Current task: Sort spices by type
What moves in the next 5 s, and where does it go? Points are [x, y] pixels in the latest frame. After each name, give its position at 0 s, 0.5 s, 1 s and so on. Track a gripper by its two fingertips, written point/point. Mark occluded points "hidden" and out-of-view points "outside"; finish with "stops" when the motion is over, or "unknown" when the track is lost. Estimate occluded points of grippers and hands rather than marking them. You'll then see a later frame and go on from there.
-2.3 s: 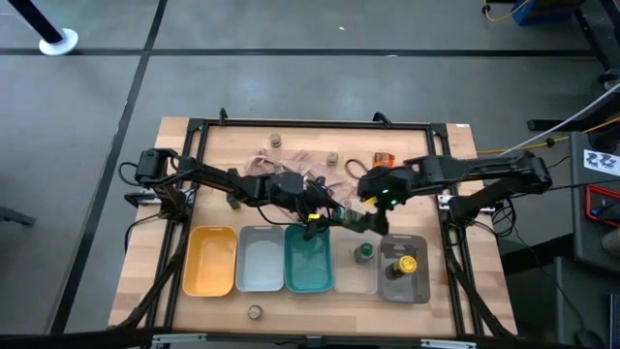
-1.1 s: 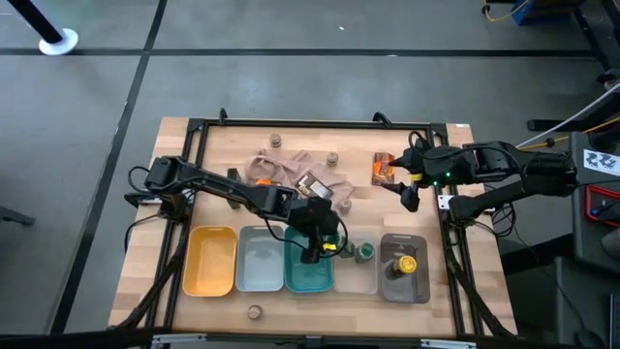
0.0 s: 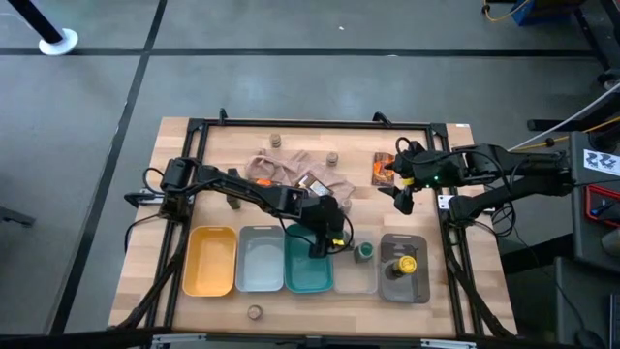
orange and brown spice packet: [384, 170] [384, 170] [384, 170] [384, 170] hidden hidden [384, 170] [384, 170] [384, 165] [367, 153] [354, 138]
robot's left gripper: [342, 230]/[339, 244] [346, 227]/[344, 242] [339, 186]/[337, 202] [319, 159]/[319, 174] [316, 147]/[317, 162] [317, 148]/[318, 163] [321, 148]/[322, 163] [320, 152]/[320, 166] [310, 142]/[311, 156] [283, 131]/[286, 144] [302, 154]/[304, 164]
robot's right gripper: [379, 189]/[385, 169] [382, 190]/[388, 170] [386, 179]/[394, 160] [380, 181]/[386, 164] [380, 183]/[384, 167] [379, 180]/[388, 165] [376, 167]/[392, 161] [379, 167]/[393, 162] [383, 164]/[385, 163] [364, 157]/[365, 157] [338, 123]/[339, 122]

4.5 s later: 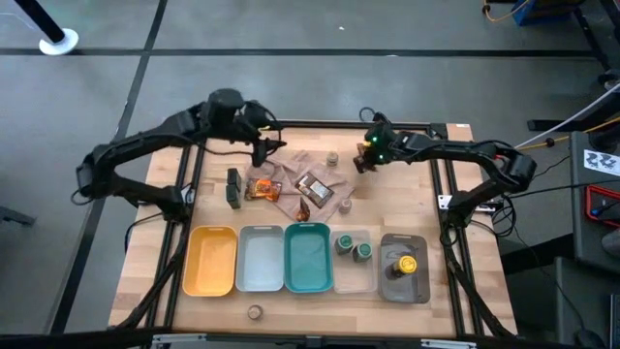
orange and brown spice packet: [367, 153] [354, 138] [341, 123] [332, 116] [330, 121] [328, 124] [325, 130] [321, 145] [308, 180] [293, 224] [294, 238]
robot's left gripper: [283, 131]/[286, 144] [302, 154]/[304, 164] [321, 136]/[328, 148] [327, 127]/[337, 138] [325, 123]/[335, 134] [328, 126]/[332, 131] [330, 130]/[331, 131] [326, 144]/[326, 145] [304, 191]/[304, 191] [286, 234]/[287, 234] [295, 245]/[296, 245]
robot's right gripper: [364, 157]/[365, 157] [338, 123]/[339, 122] [335, 110]/[336, 109] [330, 117]/[331, 116] [326, 124]/[327, 123] [325, 127]/[326, 126] [324, 129]/[327, 126] [330, 131]/[336, 122] [342, 138]/[349, 128] [344, 144]/[350, 133] [344, 144]/[350, 134]

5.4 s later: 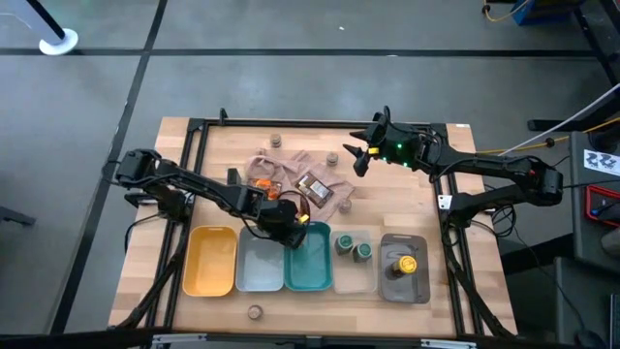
robot's left gripper: [296, 243]/[297, 244] [294, 242]/[298, 245] [295, 235]/[299, 238] [299, 213]/[303, 215] [296, 203]/[301, 203] [296, 200]/[300, 200] [300, 202]/[305, 202] [299, 211]/[304, 212] [303, 212]/[305, 212] [306, 210]/[306, 210] [306, 199]/[306, 199]

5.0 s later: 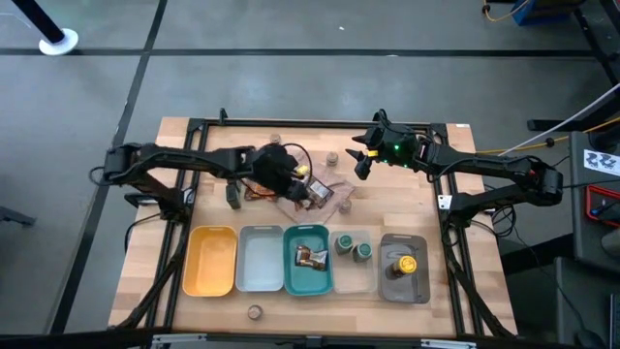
orange and brown spice packet: [305, 200] [304, 229] [303, 240] [303, 235] stops
robot's left gripper: [306, 199]/[306, 199] [302, 232]/[302, 232] [301, 239]/[302, 241] [306, 228]/[310, 233] [320, 215]/[321, 220] [322, 172]/[323, 181] [302, 170]/[304, 178] [263, 184]/[265, 192] [260, 183]/[262, 191] [263, 186]/[264, 194] [263, 190]/[263, 192]

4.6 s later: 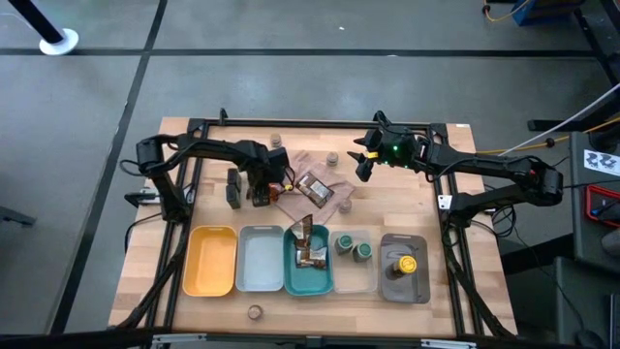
orange and brown spice packet: [265, 190] [265, 190] [270, 185] [289, 189] [298, 196] [304, 202] [303, 206] [304, 206] [309, 192] [313, 174] [312, 171]
robot's left gripper: [263, 186]/[264, 194] [263, 190]/[263, 191] [268, 190]/[268, 190] [299, 190]/[299, 190] [306, 196]/[306, 196] [307, 202]/[307, 202] [306, 203]/[306, 203] [306, 202]/[306, 203] [308, 182]/[309, 191] [295, 171]/[297, 181] [299, 174]/[301, 185]
robot's right gripper: [348, 152]/[354, 142] [348, 152]/[354, 142] [345, 161]/[349, 150] [335, 183]/[334, 169] [319, 196]/[318, 183] [317, 200]/[315, 187] [308, 204]/[306, 192] [308, 199]/[308, 196] [313, 182]/[313, 179] [320, 166]/[321, 163] [319, 162]/[321, 159]

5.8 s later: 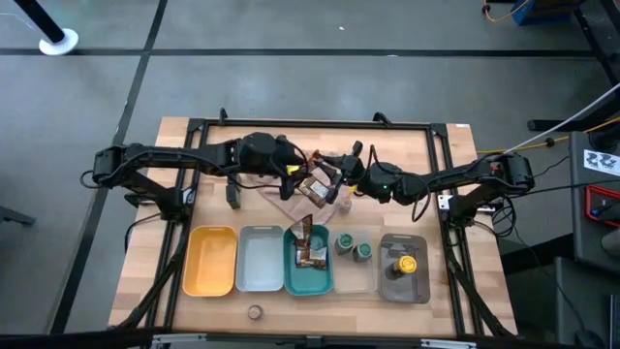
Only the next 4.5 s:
orange and brown spice packet: [311, 166] [305, 178] [299, 189] [294, 203] [294, 226] [294, 249] [297, 254] [306, 272] stops
robot's left gripper: [310, 164]/[312, 174] [310, 167]/[310, 168] [306, 179]/[306, 179] [288, 218]/[288, 218] [282, 254]/[282, 254] [283, 260]/[284, 261] [281, 257]/[285, 259] [291, 197]/[294, 199] [284, 146]/[288, 149] [280, 138]/[286, 144]
robot's right gripper: [315, 161]/[317, 158] [315, 161]/[317, 158] [312, 167]/[317, 157] [319, 170]/[325, 155] [323, 160]/[329, 145] [325, 165]/[329, 150] [327, 166]/[331, 151] stops

